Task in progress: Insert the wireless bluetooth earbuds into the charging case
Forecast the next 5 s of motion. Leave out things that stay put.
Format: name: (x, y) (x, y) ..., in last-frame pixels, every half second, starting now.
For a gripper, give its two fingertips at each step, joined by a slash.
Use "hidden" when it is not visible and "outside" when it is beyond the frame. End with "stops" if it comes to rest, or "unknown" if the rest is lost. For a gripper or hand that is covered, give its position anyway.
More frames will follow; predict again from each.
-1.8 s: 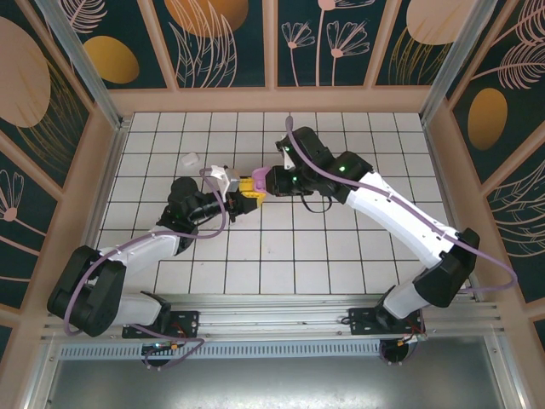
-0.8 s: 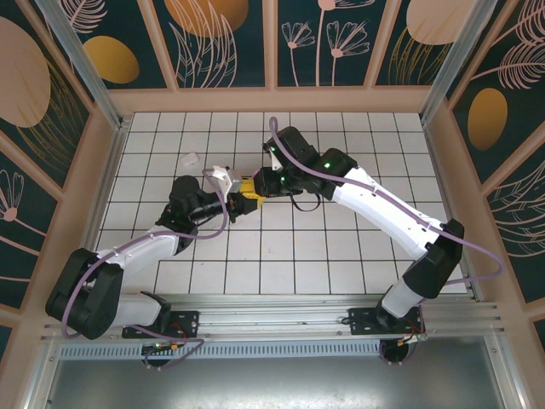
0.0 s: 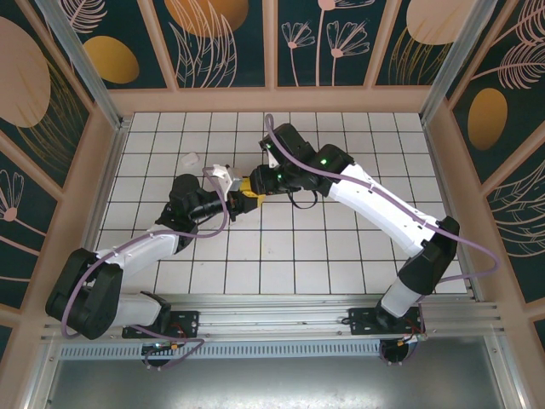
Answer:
purple charging case: hidden hidden hidden hidden hidden (264, 175) (260, 172) (253, 169) (249, 171) stops
purple earbud: hidden hidden hidden hidden hidden (261, 181) (257, 178) (250, 175) (247, 177) stops
robot's left gripper: (260, 186)/(264, 192) (260, 185)/(264, 192) (260, 185)/(264, 192) (260, 185)/(264, 192) (260, 185)/(264, 192) (260, 181)/(264, 188) (258, 179)/(262, 186) (250, 177)/(254, 183) (246, 179)/(250, 185) stops
robot's right gripper: (255, 185)/(267, 184) (258, 181)/(270, 180) (258, 179)/(267, 179) (258, 180)/(264, 180) (255, 181)/(265, 181) (258, 171)/(268, 172) (301, 155)/(311, 158) (316, 170)/(322, 174) (305, 190)/(314, 194) (297, 180)/(307, 184) (299, 178)/(308, 181)

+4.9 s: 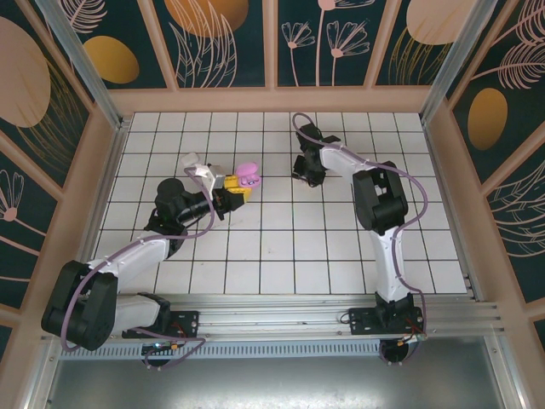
purple earbud: (305, 181) hidden hidden hidden hidden hidden hidden hidden hidden hidden (261, 185)
robot's right gripper: (299, 178)/(308, 181) (301, 179)/(308, 180) (301, 180)/(306, 181) (295, 168)/(300, 169) (273, 170)/(277, 169) (256, 175)/(260, 174) (253, 179)/(257, 178) (253, 181)/(260, 178) (254, 181)/(262, 178) (257, 174)/(265, 171) (266, 163)/(276, 160)

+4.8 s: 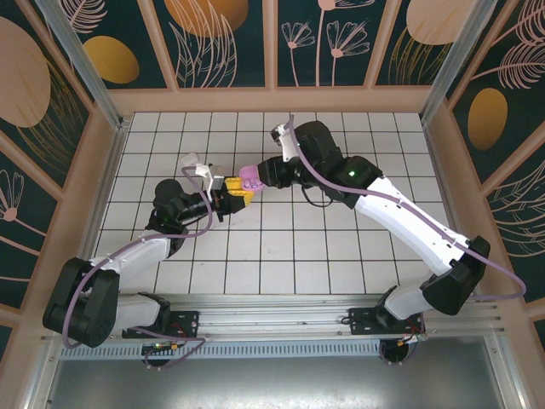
purple charging case: (251, 177) (264, 182) (272, 184) (275, 183) (275, 179) (273, 176) (269, 175) (264, 175) (264, 170) (266, 164) (273, 163)
purple earbud: (248, 183) (260, 188) (268, 190) hidden hidden hidden hidden hidden hidden hidden hidden
purple earbud: (256, 183) (269, 187) (277, 189) hidden hidden hidden hidden hidden hidden hidden hidden
robot's left gripper: (249, 185)/(252, 191) (261, 189)/(263, 196) (272, 192)/(274, 198) (272, 191)/(274, 198) (271, 178)/(274, 185) (271, 177)/(274, 184) (270, 178)/(273, 185) (245, 171)/(264, 194) (204, 193)/(232, 204) (192, 196)/(222, 205) (182, 197)/(214, 204)
robot's right gripper: (260, 170)/(269, 167) (275, 159)/(285, 158) (277, 167)/(284, 167) (276, 172)/(279, 172) (305, 170)/(314, 170) (286, 173)/(295, 179) (275, 174)/(279, 179) (268, 174)/(270, 177) (272, 174)/(277, 177) (268, 160)/(272, 162) (276, 156)/(293, 160)

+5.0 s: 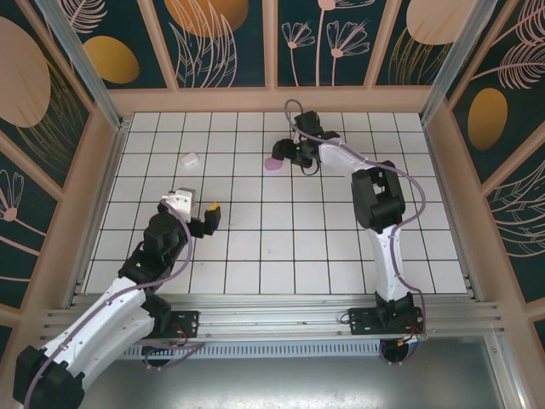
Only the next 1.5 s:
robot's left gripper: (182, 197)/(213, 203) (153, 180)/(185, 179) (134, 197)/(165, 188) (143, 198)/(173, 193)
robot's right gripper: (277, 155)/(293, 160) (328, 147)/(354, 153) (370, 176)/(400, 183) (374, 186)/(403, 193)

